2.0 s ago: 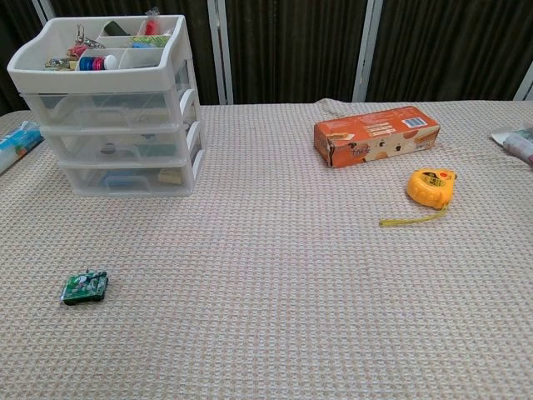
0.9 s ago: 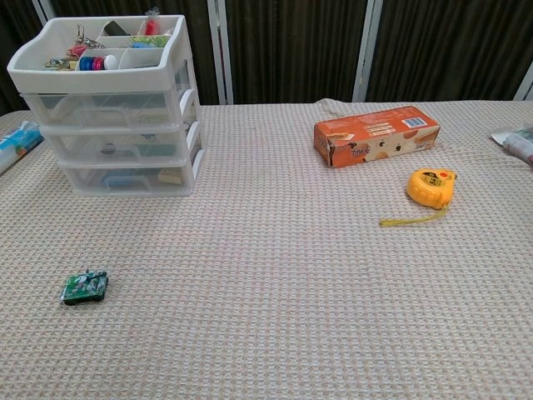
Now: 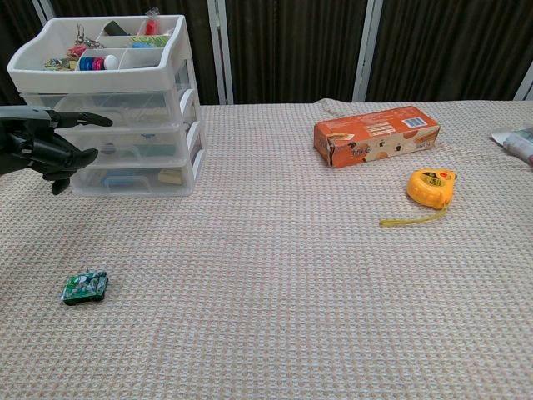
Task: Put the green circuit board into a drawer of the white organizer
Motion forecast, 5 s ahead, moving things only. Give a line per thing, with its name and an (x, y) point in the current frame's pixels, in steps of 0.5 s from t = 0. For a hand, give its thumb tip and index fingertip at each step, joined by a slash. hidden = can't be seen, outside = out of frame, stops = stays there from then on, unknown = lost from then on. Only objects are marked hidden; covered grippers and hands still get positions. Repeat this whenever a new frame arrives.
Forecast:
clear plastic drawer: (112, 103) (112, 103) (112, 106) (109, 108) (110, 106) (111, 106) (111, 106) (109, 109) (105, 114) (93, 131) (87, 140)
left robot hand: (97, 152)/(112, 123) (112, 149)/(122, 122) (119, 147)/(133, 128) (102, 146)/(123, 130) (61, 136)/(91, 120) (22, 119)/(52, 94) (0, 117)/(27, 87) (0, 128)/(27, 100) (0, 135)/(25, 109) (0, 143)/(11, 112) outside

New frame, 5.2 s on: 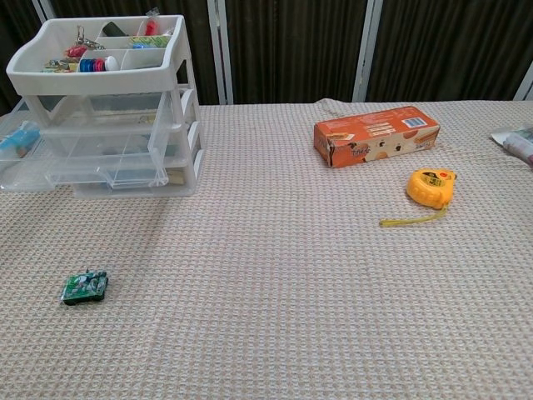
green circuit board: (85, 288) (85, 288) (85, 288) (85, 288) (85, 288) (86, 290) (90, 275) (86, 185) (86, 131) (89, 136) (79, 159)
left robot hand: outside outside (0, 288)/(45, 223) (27, 302)/(77, 246) (60, 302)/(92, 264) (75, 302)/(98, 273) (80, 288)/(102, 262) (75, 200)/(96, 170) (73, 140)/(93, 109) (70, 128)/(92, 97) (39, 127)/(77, 95)

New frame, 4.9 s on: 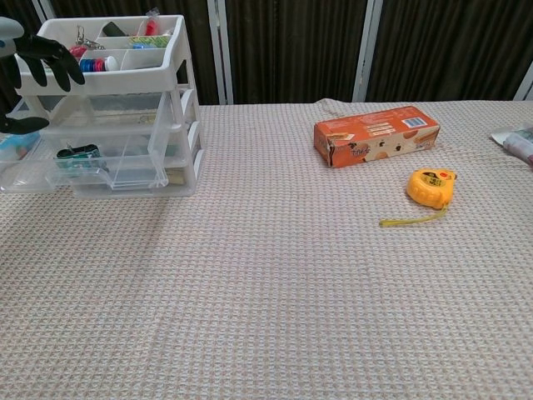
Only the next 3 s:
green circuit board: (79, 159) (79, 159) (79, 159) (82, 151) (92, 122) (99, 109) (101, 108)
clear plastic drawer: (87, 140) (87, 140) (87, 140) (90, 134) (103, 114) (109, 104) (111, 103)
left robot hand: (48, 123)/(83, 83) (0, 146)/(54, 143) (0, 238)/(52, 227) (3, 232)/(83, 222) (17, 190)/(97, 173) (17, 166)/(86, 150) outside

